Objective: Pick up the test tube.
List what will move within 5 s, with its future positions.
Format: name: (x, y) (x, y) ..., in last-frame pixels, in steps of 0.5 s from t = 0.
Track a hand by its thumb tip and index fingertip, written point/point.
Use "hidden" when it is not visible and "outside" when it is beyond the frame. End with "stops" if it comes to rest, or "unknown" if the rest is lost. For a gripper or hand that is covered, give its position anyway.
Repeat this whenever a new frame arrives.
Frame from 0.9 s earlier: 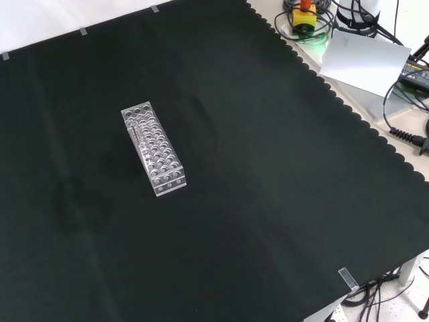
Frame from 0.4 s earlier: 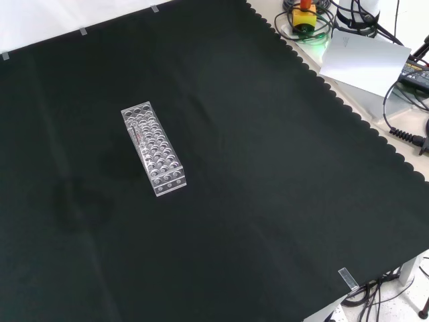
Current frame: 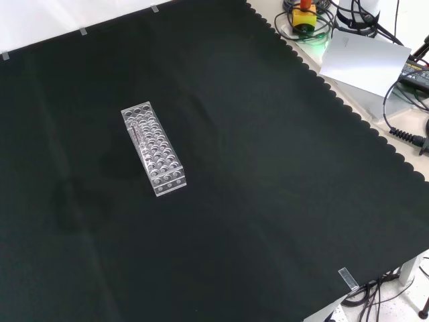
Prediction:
black and white robot hand: outside outside outside (183, 38)/(123, 25) (176, 60)/(118, 52) (164, 84)/(110, 82) (156, 103)/(107, 106) (155, 114)/(110, 118) (153, 124)/(113, 130) (157, 129)/(125, 131) (158, 131)/(129, 135)

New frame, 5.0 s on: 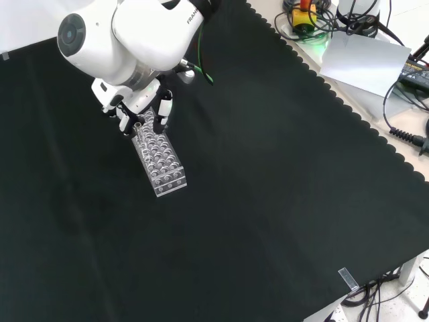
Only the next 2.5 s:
clear glass test tube: (142, 141) (143, 142) (139, 136) (136, 129) (133, 119) (131, 111)
black and white robot hand: (158, 131)/(129, 135) (156, 134)/(131, 137) (149, 126)/(128, 128) (142, 119)/(124, 120) (137, 107)/(119, 107) (134, 99)/(115, 98)

